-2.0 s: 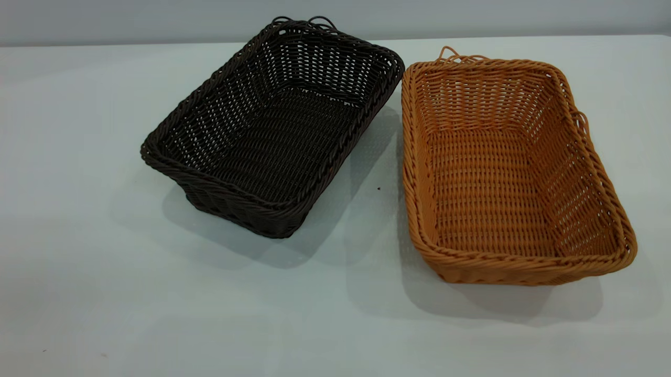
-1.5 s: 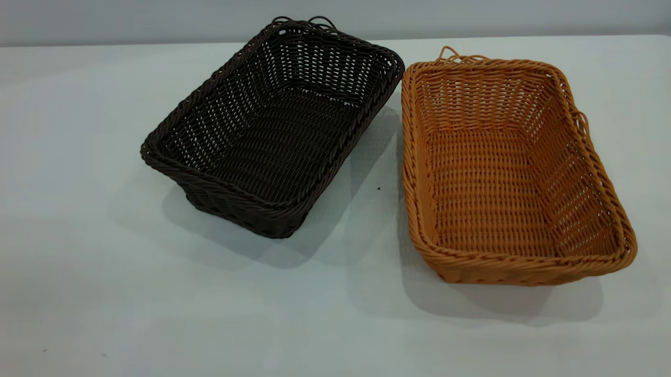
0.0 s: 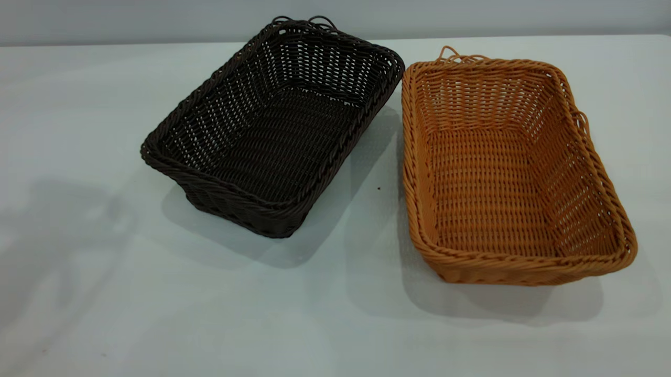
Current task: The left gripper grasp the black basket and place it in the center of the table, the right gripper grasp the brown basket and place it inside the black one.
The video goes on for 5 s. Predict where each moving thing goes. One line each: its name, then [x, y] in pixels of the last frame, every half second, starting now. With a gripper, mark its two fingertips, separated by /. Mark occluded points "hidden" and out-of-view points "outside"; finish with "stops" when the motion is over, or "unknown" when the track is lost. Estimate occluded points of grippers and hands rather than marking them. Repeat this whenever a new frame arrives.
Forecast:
black wicker basket: [273, 128] [273, 128] [273, 128] [273, 126] [236, 19] [236, 17] [235, 15] [235, 21] [270, 80] [309, 141] [320, 160]
brown wicker basket: [510, 172] [510, 172] [510, 172] [511, 173] [513, 174] [513, 174] [508, 169] [506, 139] [554, 62] [593, 7] [582, 4]
robot's left gripper: outside [147, 10]/[182, 18] [201, 61]/[231, 69] [230, 91]/[237, 94] outside outside outside outside outside [323, 87]/[323, 91] [326, 62]/[333, 88]
robot's right gripper: outside outside outside outside [580, 145]/[631, 206] [534, 231]/[575, 285] [531, 247]/[563, 292] [561, 238]/[565, 243] [661, 85]/[662, 91] outside outside

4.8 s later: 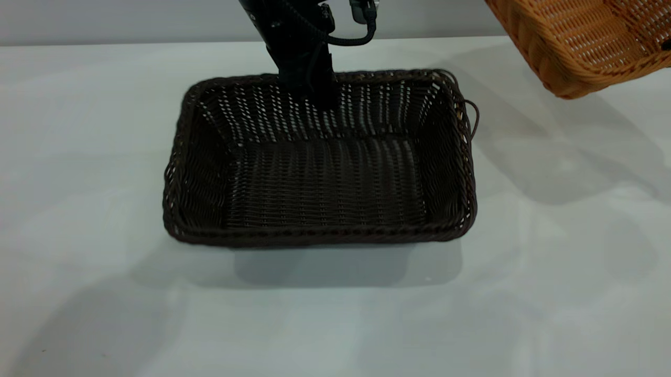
black wicker basket: [320, 158] [320, 163] [320, 163] [320, 166] [320, 170] stops
brown wicker basket: [590, 4] [563, 7] [351, 84] [318, 112] [319, 132] [320, 142] stops
robot's left gripper: [329, 82]/[330, 96] outside/[273, 4] outside outside outside outside outside outside outside outside outside
robot's right gripper: outside outside [509, 77]/[514, 81] [472, 92]/[477, 95] [457, 106]/[472, 112] [447, 59]/[492, 77] outside outside outside outside outside

